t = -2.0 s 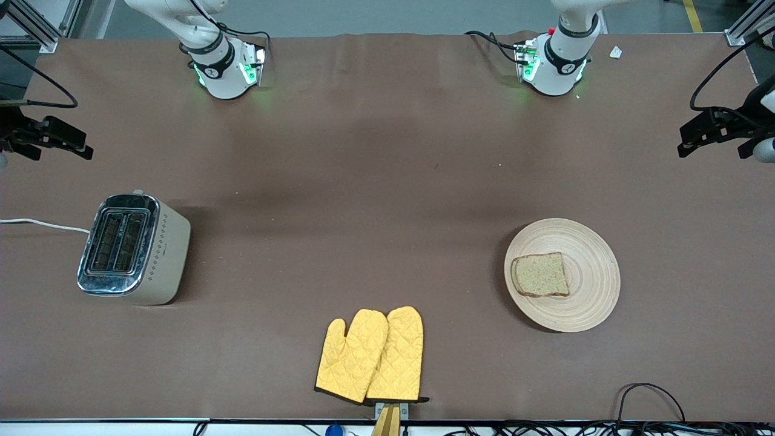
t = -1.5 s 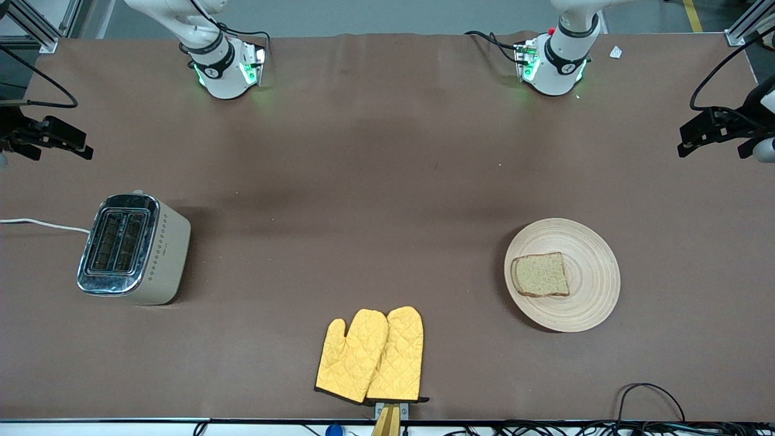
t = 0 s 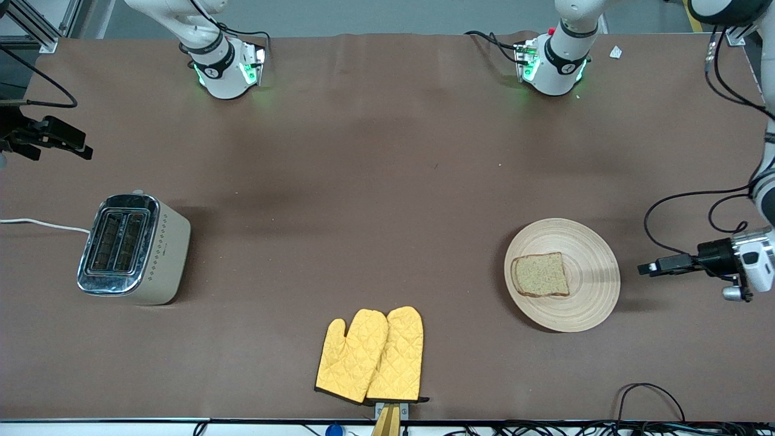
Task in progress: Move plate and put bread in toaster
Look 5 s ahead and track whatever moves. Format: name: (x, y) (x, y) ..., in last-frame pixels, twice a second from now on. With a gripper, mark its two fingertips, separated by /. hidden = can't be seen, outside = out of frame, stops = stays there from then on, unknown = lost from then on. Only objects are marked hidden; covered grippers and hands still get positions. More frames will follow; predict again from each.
round wooden plate: (562, 275) (562, 275) (562, 275) (562, 275) (560, 274) (557, 273) (542, 264) (517, 253) (445, 241) (388, 243) (356, 241)
slice of bread: (540, 275) (540, 275) (540, 275) (540, 275) (539, 274) (535, 273) (519, 262) (494, 249) (423, 235) (367, 239) (336, 240)
robot's left gripper: (641, 271)/(651, 273) (632, 283)/(638, 286) (620, 284)/(624, 288) (615, 282)/(617, 285) (611, 279)/(613, 282) (611, 279)/(611, 280) (606, 277)/(607, 278) (573, 272)/(573, 274) (498, 263)/(498, 264) (436, 262)/(437, 264) (402, 258)/(403, 259)
robot's right gripper: (41, 156)/(89, 155) (43, 155)/(91, 155) (44, 154)/(92, 153) (51, 158)/(99, 156) (50, 160)/(99, 158) (50, 160)/(99, 158) (45, 159)/(93, 157) (35, 160)/(83, 157) (45, 166)/(92, 163) (47, 168)/(93, 165) (57, 175)/(102, 172)

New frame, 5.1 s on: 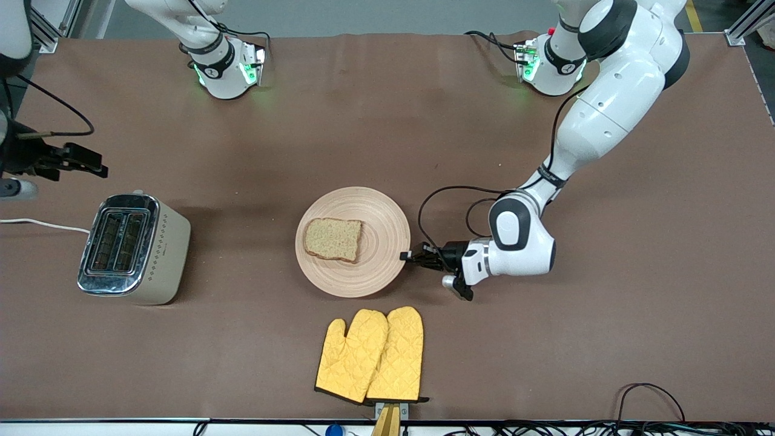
robot's left gripper: (400, 256)/(402, 258) (400, 248)/(404, 251) (416, 263)/(431, 269) (474, 281)/(497, 286) (532, 269)/(563, 273) (599, 241)/(640, 244) (663, 211)/(712, 209) (661, 161)/(713, 159) (642, 139)/(693, 138) (646, 140)/(697, 139) (646, 144)/(697, 143)
robot's right gripper: (63, 177)/(107, 174) (107, 191)/(145, 190) (158, 208)/(191, 210) (239, 227)/(272, 230) (284, 227)/(315, 233) (292, 223)/(320, 229) (301, 222)/(320, 226) (303, 222)/(320, 226) (305, 224)/(320, 227) (311, 224)/(322, 227) (313, 226)/(321, 227)

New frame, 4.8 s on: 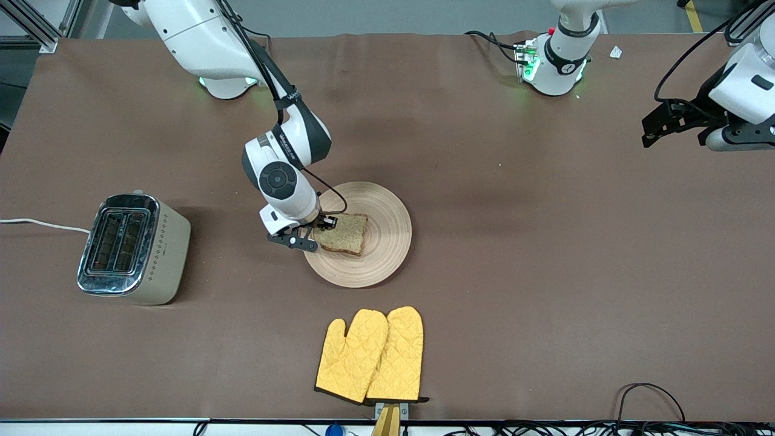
slice of bread: (339, 233) (341, 234) (342, 235) (339, 234) (311, 229) (271, 219) hidden hidden hidden hidden (107, 237)
robot's right gripper: (312, 225)/(322, 227) (316, 228)/(319, 229) (318, 228)/(319, 228) (315, 222)/(315, 222) (291, 217)/(292, 217) (254, 211)/(254, 212) (197, 207)/(198, 207) (131, 213)/(132, 214) (86, 218)/(87, 219) (71, 228)/(72, 229) (75, 228)/(76, 228)

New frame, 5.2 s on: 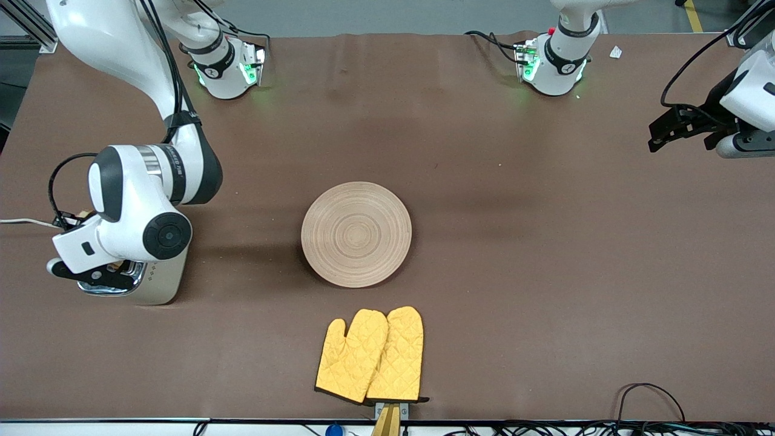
slice of bread: (107, 237) (109, 238) (112, 239) (116, 240) (117, 241) hidden hidden (121, 247) stops
robot's right gripper: (76, 227)/(77, 227) (82, 230)/(83, 230) (86, 233)/(87, 233) (90, 234)/(91, 234) (84, 232)/(102, 235) (83, 229)/(129, 240) (86, 214)/(135, 231) (36, 193)/(87, 210) outside/(37, 178) (6, 150)/(57, 156) (7, 150)/(59, 155)

